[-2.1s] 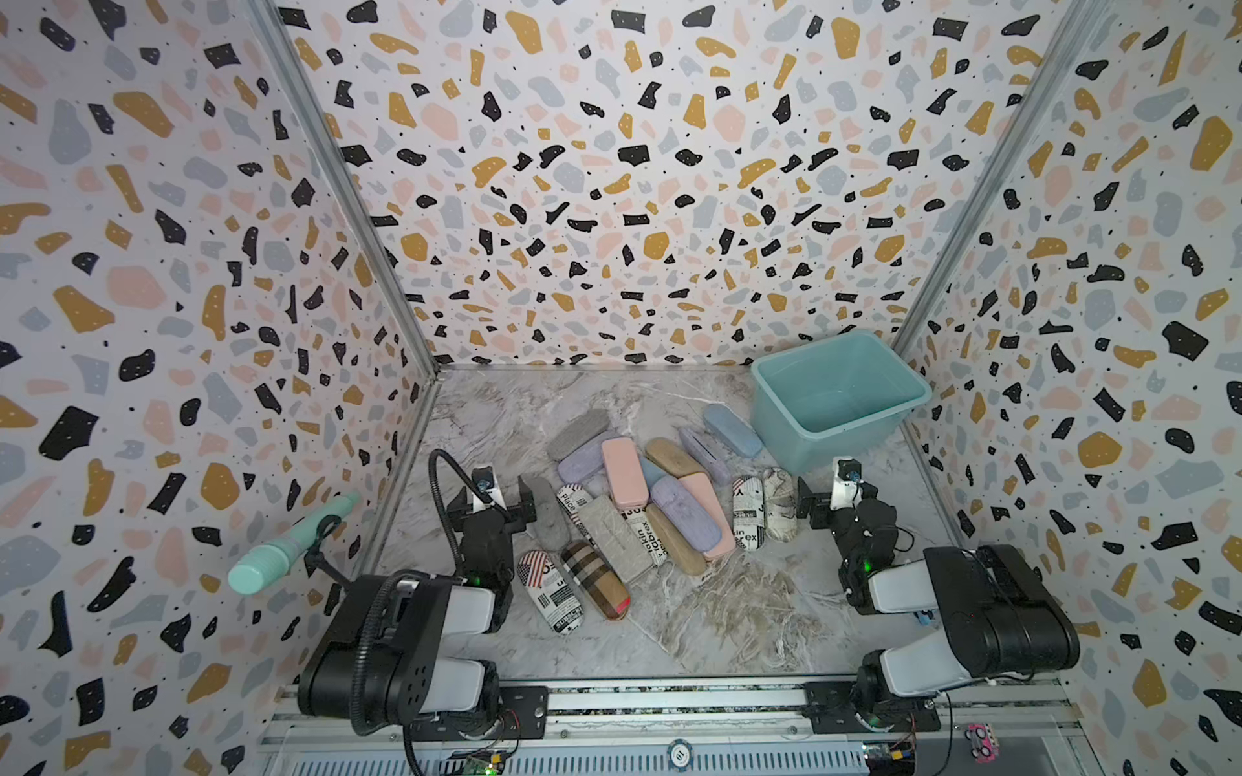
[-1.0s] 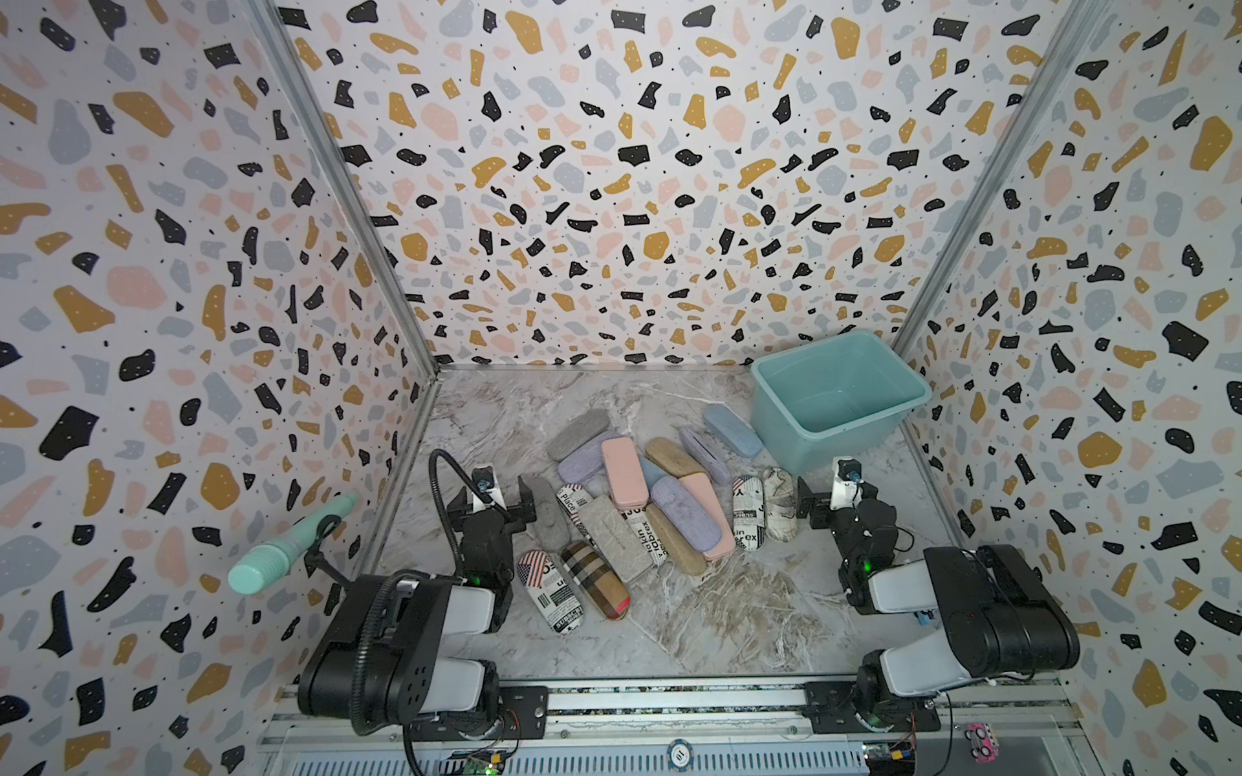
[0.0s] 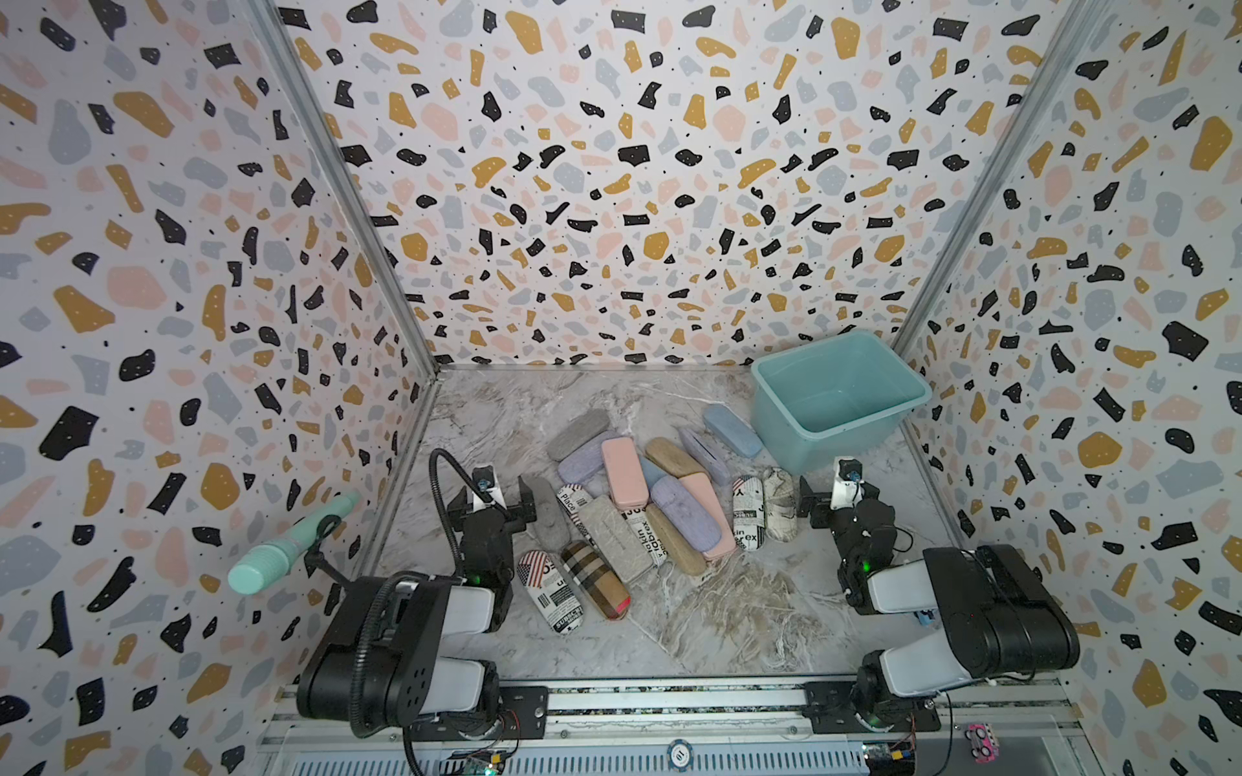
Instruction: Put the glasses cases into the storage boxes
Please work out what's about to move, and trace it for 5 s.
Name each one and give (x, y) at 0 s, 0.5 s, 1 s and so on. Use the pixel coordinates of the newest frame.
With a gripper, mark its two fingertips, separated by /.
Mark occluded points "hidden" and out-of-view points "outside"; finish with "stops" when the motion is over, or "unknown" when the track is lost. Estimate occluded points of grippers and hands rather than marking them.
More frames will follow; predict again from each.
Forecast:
teal storage box: (836, 398) (836, 398) (836, 398) (841, 401) (848, 406) (856, 411) (849, 408) (849, 406) (854, 408) stops
robot's left gripper: (467, 488)/(519, 480) (451, 438)/(506, 422) (450, 395)/(494, 365) (516, 379)/(554, 361) (521, 390)/(559, 374) (523, 391)/(561, 374) (525, 393)/(563, 378) (528, 395)/(566, 380) (531, 396)/(568, 381) (537, 395)/(574, 381) (550, 397)/(587, 386)
robot's right gripper: (803, 479)/(850, 478) (809, 443)/(861, 447) (841, 390)/(877, 412) (824, 418)/(854, 439) (852, 431)/(875, 447) (870, 431)/(902, 450) (778, 386)/(815, 398) (763, 380)/(793, 391) (782, 389)/(795, 392) (802, 431)/(816, 432) (796, 420)/(831, 421)

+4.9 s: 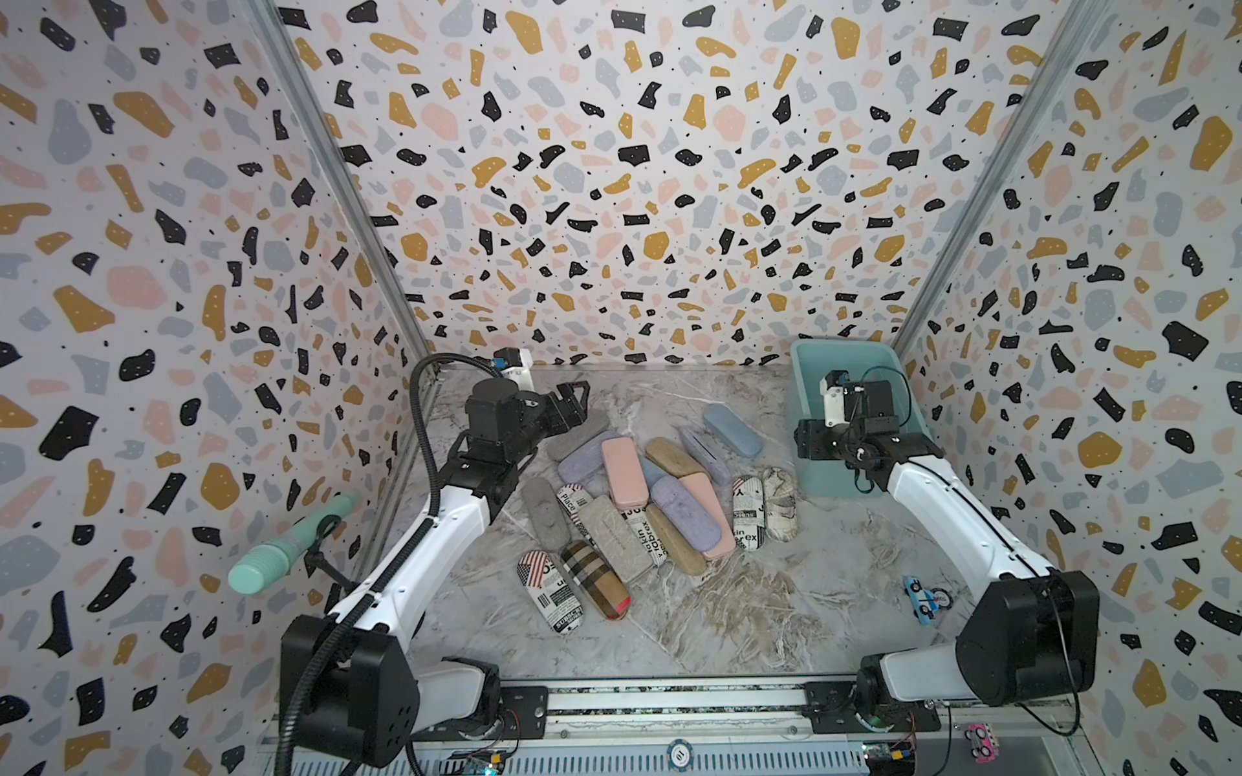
lavender glasses case: (685, 512) (685, 512) (685, 512) (685, 512) (685, 512) (685, 512) (685, 512) (685, 512) (691, 497) (699, 477) (718, 448)
robot's right gripper: (796, 434)/(832, 435) (790, 399)/(814, 400) (784, 423)/(792, 422) (780, 435)/(810, 431) (730, 433)/(762, 420) (671, 508)/(699, 482) (671, 530)/(699, 503) (677, 527)/(701, 504) (677, 524)/(700, 503) (680, 513)/(704, 493) (699, 454)/(727, 439)

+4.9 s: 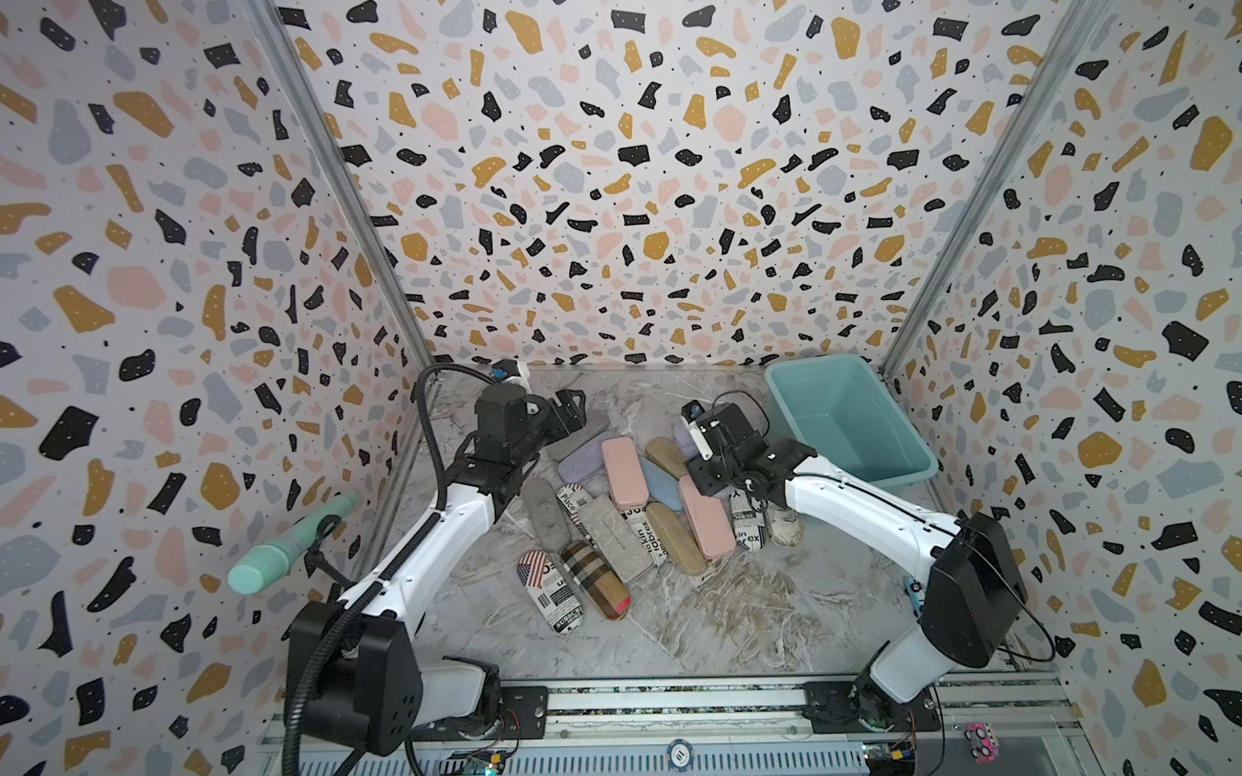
lavender glasses case: (704, 462) (770, 394) (805, 400) (814, 415) (808, 428) (809, 436) (809, 438) hidden hidden (809, 438) (809, 438)
robot's left gripper: (545, 412)/(583, 395) (547, 411)/(585, 395) (550, 412)/(588, 396) (551, 413)/(588, 397) (552, 413)/(590, 398) (553, 413)/(590, 398) (553, 413)/(590, 398) (550, 413)/(585, 397) (552, 415)/(584, 398) (589, 427)/(619, 415) (591, 430)/(622, 417)
robot's right gripper: (692, 468)/(719, 452) (757, 398)/(787, 391) (814, 384)/(844, 384) (797, 422)/(823, 421) (790, 435)/(816, 434) (783, 441)/(812, 440) (789, 411)/(824, 412) (768, 382)/(803, 379) (693, 471)/(725, 458) (692, 523)/(726, 509) (690, 526)/(723, 512)

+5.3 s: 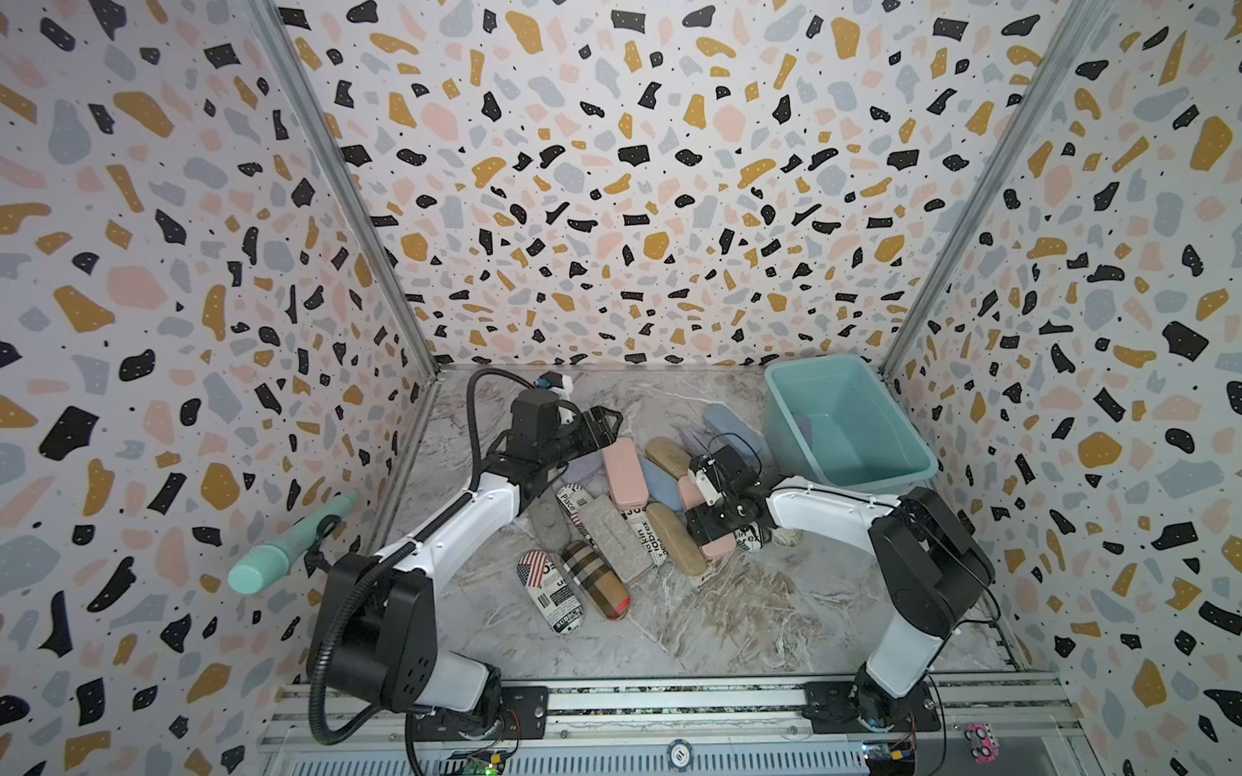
pink glasses case: (706, 514) (706, 518) (706, 505) (733, 441) (792, 388) (843, 395) (829, 427) (829, 438) (833, 440) hidden hidden
robot's right gripper: (690, 530)/(722, 516) (691, 529)/(720, 516) (691, 517)/(721, 503) (687, 467)/(718, 453) (784, 384)/(820, 382) (826, 400)/(861, 402) (806, 435)/(838, 436) (799, 427)/(836, 428) (793, 399)/(833, 400) (750, 450)/(787, 447) (771, 438)/(813, 438)

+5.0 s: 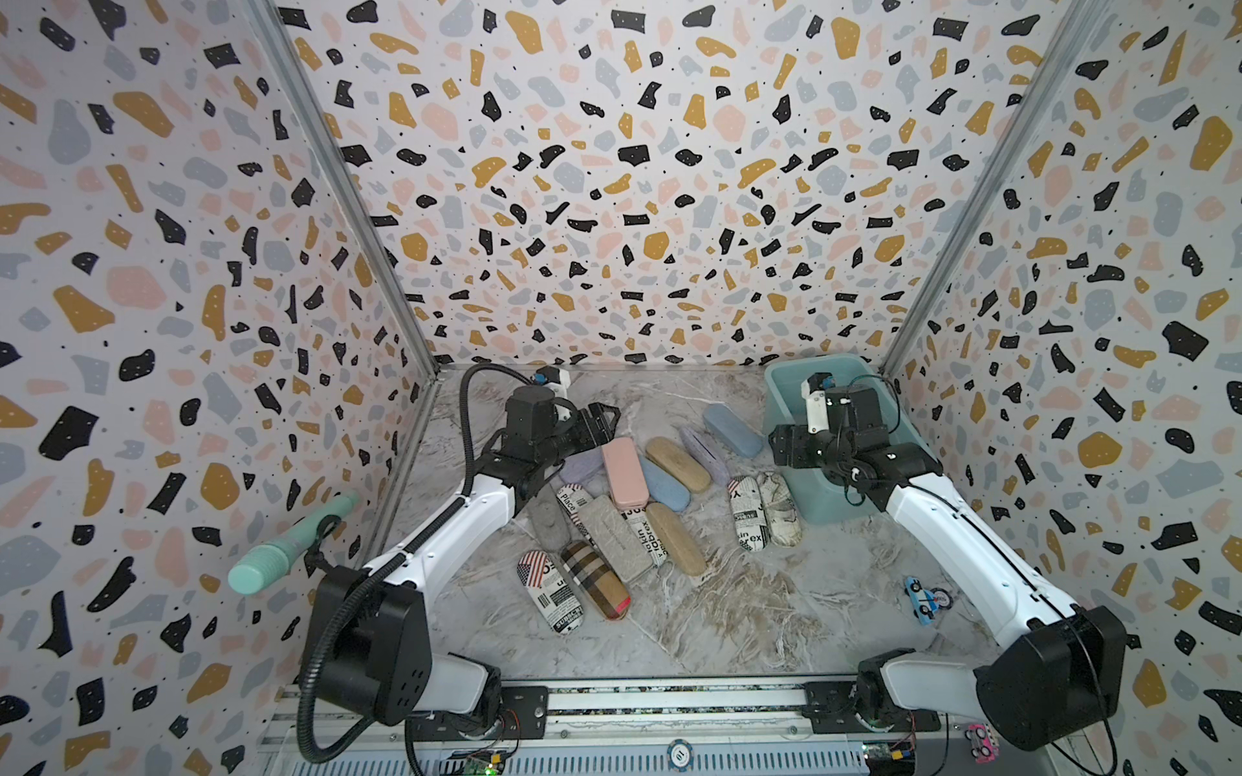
tan glasses case: (677, 541) (677, 541) (677, 541) (677, 541) (677, 541) (680, 541) (683, 541) (684, 539) (686, 537) (687, 535) (706, 480)
robot's right gripper: (771, 438)/(813, 438) (761, 464)/(800, 464) (745, 455)/(784, 453) (684, 472)/(719, 456) (661, 545)/(692, 527) (669, 544)/(696, 531) (667, 558)/(696, 542) (671, 556)/(699, 542) (673, 555)/(699, 541) (677, 549)/(702, 534) (678, 494)/(705, 481)

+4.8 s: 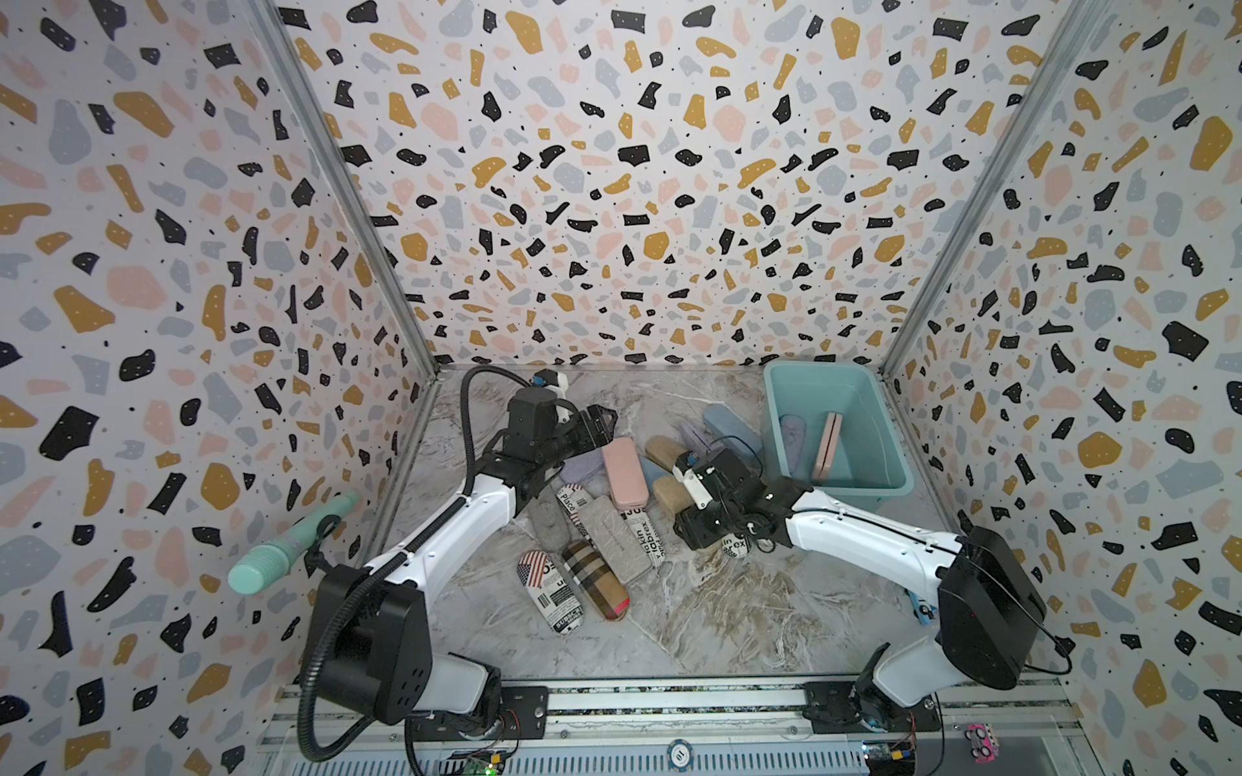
tan glasses case: (687, 516) (745, 406) (820, 409) (825, 421) (821, 421) (817, 438) stops
robot's left gripper: (583, 427)/(617, 415) (611, 426)/(643, 419) (651, 442)/(682, 441) (641, 437)/(680, 437) (637, 438)/(677, 438) (637, 441)/(677, 441) (616, 434)/(658, 430) (551, 420)/(593, 400) (528, 423)/(566, 398) stops
robot's right gripper: (677, 527)/(703, 513) (721, 417)/(750, 410) (808, 412)/(839, 415) (809, 434)/(837, 438) (807, 421)/(835, 424) (801, 422)/(835, 425) (792, 392)/(830, 394) (701, 427)/(737, 414) (624, 525)/(658, 498) (608, 557)/(641, 528) (603, 561)/(635, 534)

